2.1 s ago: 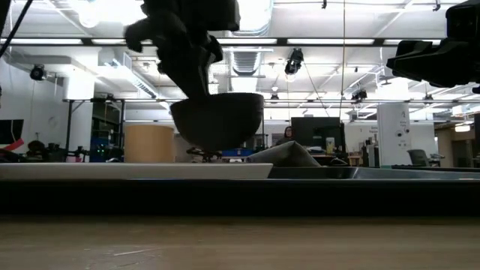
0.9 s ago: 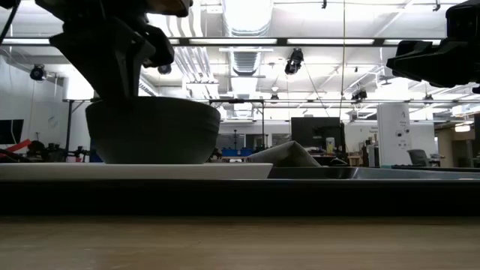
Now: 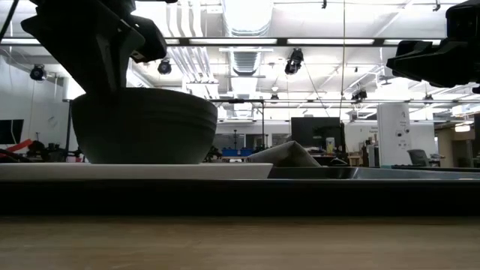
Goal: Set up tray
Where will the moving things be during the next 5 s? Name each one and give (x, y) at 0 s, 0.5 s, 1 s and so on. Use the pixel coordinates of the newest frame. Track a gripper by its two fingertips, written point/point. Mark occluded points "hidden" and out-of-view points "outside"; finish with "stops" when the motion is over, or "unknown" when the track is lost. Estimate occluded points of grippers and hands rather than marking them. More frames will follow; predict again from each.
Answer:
robot's left gripper: (116, 86)/(115, 86) (113, 87)/(105, 84) (126, 75)/(113, 69) (155, 47)/(143, 41) (235, 32)/(227, 31) (254, 65)/(250, 65) (228, 53)/(226, 53) (166, 43)/(164, 42) (142, 36)/(139, 35) (131, 24)/(129, 22) (120, 29)/(118, 27)

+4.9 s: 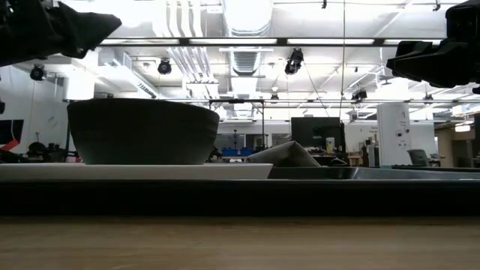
robot's left gripper: (122, 26)/(121, 24) (120, 43)/(118, 41) (117, 70)/(113, 69) (119, 69)/(115, 68) (119, 76)/(114, 76) (119, 79)/(114, 79) stops
robot's right gripper: (393, 66)/(387, 66) (393, 66)/(387, 66) (393, 66)/(387, 66) (393, 66)/(387, 66) (393, 67)/(387, 66) (393, 67)/(387, 66) (393, 67)/(387, 66) (393, 67)/(387, 66) (392, 61)/(386, 60) (374, 29)/(372, 30) (354, 54)/(354, 54)

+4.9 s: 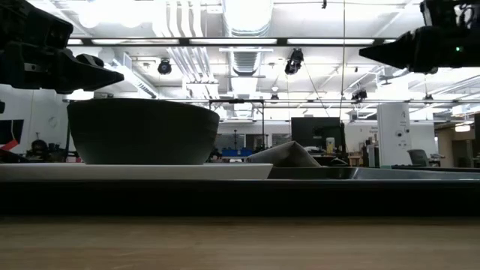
folded grey napkin: (286, 159) (286, 159) (286, 159) (286, 159) (286, 159) (286, 159) (286, 160) (286, 160) (286, 163) (282, 160) (277, 149)
robot's right gripper: (357, 54)/(357, 54) (337, 71)/(338, 70) (314, 102)/(317, 94) (296, 136)/(293, 126) (280, 148)/(275, 138) (261, 160)/(255, 149) (259, 161)/(253, 150) (263, 166)/(256, 155) (264, 166)/(262, 162) (259, 158)/(259, 158) (251, 141)/(251, 141)

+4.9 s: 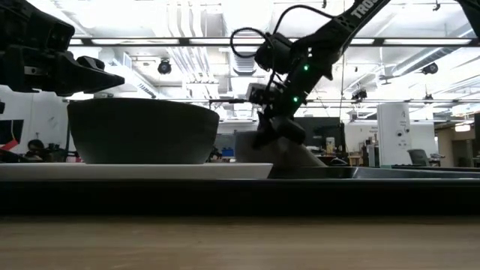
folded grey napkin: (277, 154) (277, 132) (291, 107) (305, 87) (310, 75) (313, 75) (321, 79) (339, 88) (353, 127) (347, 141) (363, 139)
robot's right gripper: (253, 147)/(253, 147) (254, 114)/(254, 114) (268, 79)/(268, 79) (275, 50)/(275, 50) (271, 14)/(271, 14) outside outside (297, 21)/(297, 21) (312, 91)/(312, 91) (320, 111)/(320, 112) (338, 114)/(338, 114)

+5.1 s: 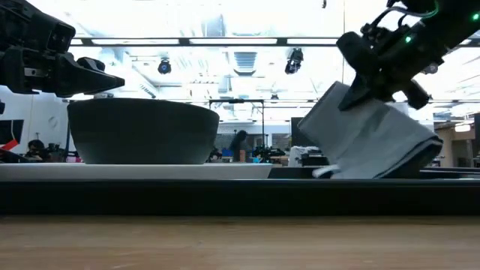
folded grey napkin: (367, 138) (353, 97) (339, 57) (333, 79) (313, 66) (321, 80) (352, 126) (360, 150) (367, 156) (375, 161) (378, 162)
robot's left gripper: (119, 86)/(114, 86) (120, 87)/(114, 87) (120, 89)/(114, 89) (120, 92)/(114, 93) (119, 96)/(114, 96) (119, 96)/(114, 96) (119, 97)/(114, 97) stops
robot's right gripper: (341, 108)/(341, 108) (316, 60)/(316, 60) outside (301, 68)/(301, 68) (278, 11)/(278, 11) outside (303, 94)/(303, 94) (316, 131)/(316, 131) (328, 151)/(328, 151) (335, 160)/(335, 160) (336, 157)/(336, 157)

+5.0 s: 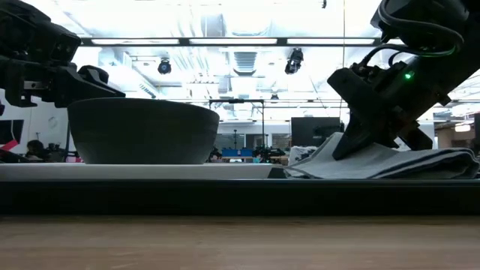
folded grey napkin: (378, 162) (383, 164) (385, 167) (385, 169) stops
robot's right gripper: (336, 157)/(336, 157) (339, 161)/(340, 161) (338, 162)/(346, 165) (343, 151)/(356, 157) (356, 147)/(369, 148) (380, 154)/(392, 153) (376, 141)/(387, 140) (382, 143)/(393, 141) (392, 154)/(400, 151) (401, 164)/(409, 161) (400, 172)/(408, 170)

